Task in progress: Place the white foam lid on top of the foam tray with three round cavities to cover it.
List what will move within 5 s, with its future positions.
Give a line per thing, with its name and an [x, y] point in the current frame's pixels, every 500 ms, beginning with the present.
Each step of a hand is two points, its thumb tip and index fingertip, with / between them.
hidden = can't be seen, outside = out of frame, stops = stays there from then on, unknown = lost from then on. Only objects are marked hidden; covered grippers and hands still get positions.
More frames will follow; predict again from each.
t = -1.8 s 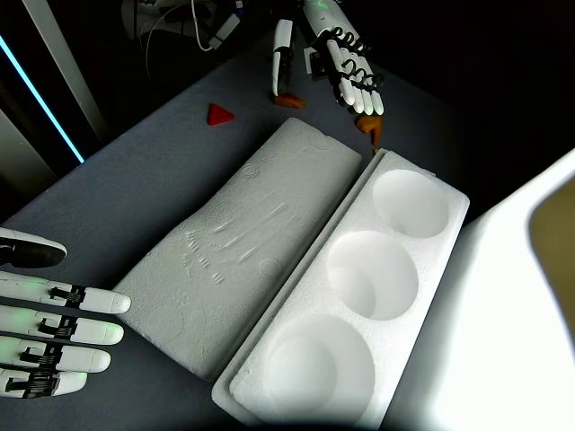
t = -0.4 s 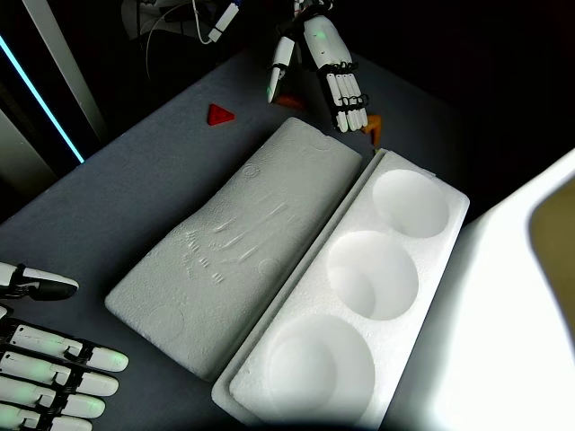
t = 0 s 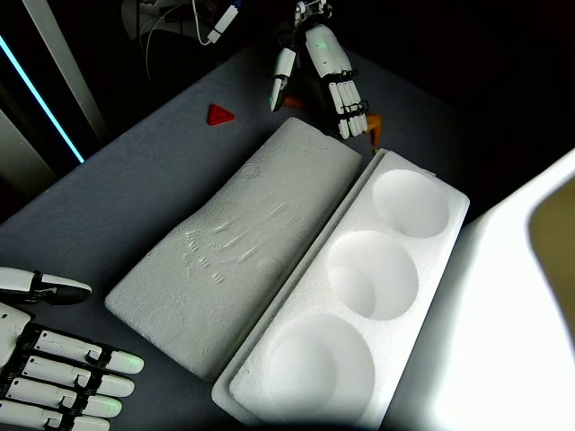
white foam lid: [239, 246] [239, 246] [239, 246] [235, 239] [231, 232] [226, 225] [217, 223] [251, 239] [303, 257] [331, 268] [353, 277]
left robot hand: [91, 291]/[143, 365] [107, 290]/[160, 365] [117, 291]/[169, 371] [112, 283]/[165, 362] [107, 274]/[162, 353] [102, 266]/[158, 344] [62, 259]/[122, 359] [88, 282]/[152, 409] [141, 315]/[193, 429] [175, 329]/[225, 429] [205, 338]/[256, 429]
right robot hand: [273, 110]/[345, 138] [276, 119]/[348, 144] [272, 125]/[347, 150] [270, 118]/[346, 144] [267, 112]/[345, 139] [265, 105]/[344, 133] [270, 83]/[361, 98] [301, 88]/[403, 94] [334, 93]/[439, 96] [349, 106]/[452, 105] [360, 122]/[460, 115]

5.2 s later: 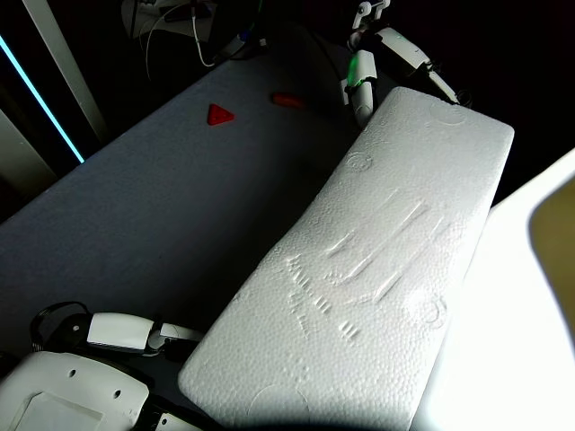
white foam lid: [361, 280] [365, 281] [368, 281] [364, 285] [360, 288] [362, 286] [366, 281] [368, 282] [367, 290] [366, 298] [365, 299]
left robot hand: [217, 341]/[268, 429] [221, 336]/[274, 429] [224, 334]/[277, 429] [219, 341]/[271, 429] [215, 347]/[266, 429] [214, 349]/[265, 429] [215, 350]/[266, 429] [216, 353]/[266, 429] [217, 360]/[267, 429] [218, 367]/[267, 429] [219, 367]/[269, 429]
right robot hand: [365, 128]/[464, 119] [365, 138]/[457, 133] [366, 145]/[455, 137] [364, 146]/[453, 139] [362, 147]/[452, 140] [361, 143]/[452, 136] [361, 139]/[452, 131] [360, 137]/[452, 129] [361, 141]/[452, 134] [361, 146]/[452, 138] [362, 146]/[454, 139]

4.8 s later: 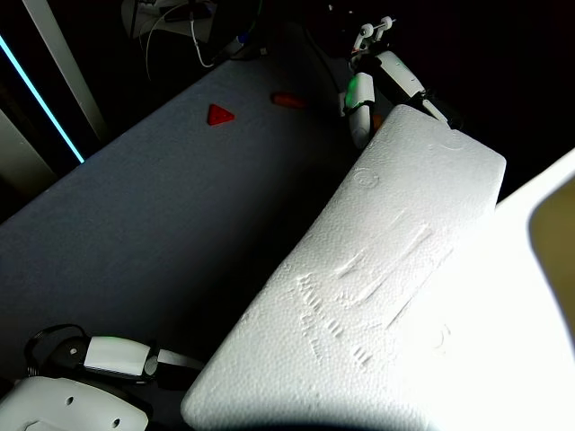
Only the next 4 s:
left robot hand: [218, 372]/[268, 429] [221, 360]/[271, 429] [224, 356]/[275, 429] [224, 355]/[275, 429] [204, 362]/[266, 429] [166, 365]/[227, 429] [121, 323]/[184, 394] [98, 257]/[170, 307] [98, 223]/[175, 250]
right robot hand: [361, 148]/[452, 141] [364, 144]/[457, 135] [368, 147]/[459, 140] [364, 148]/[453, 142] [351, 153]/[434, 148] [346, 139]/[426, 139] [322, 114]/[404, 124] [280, 91]/[362, 113] [245, 83]/[322, 115]

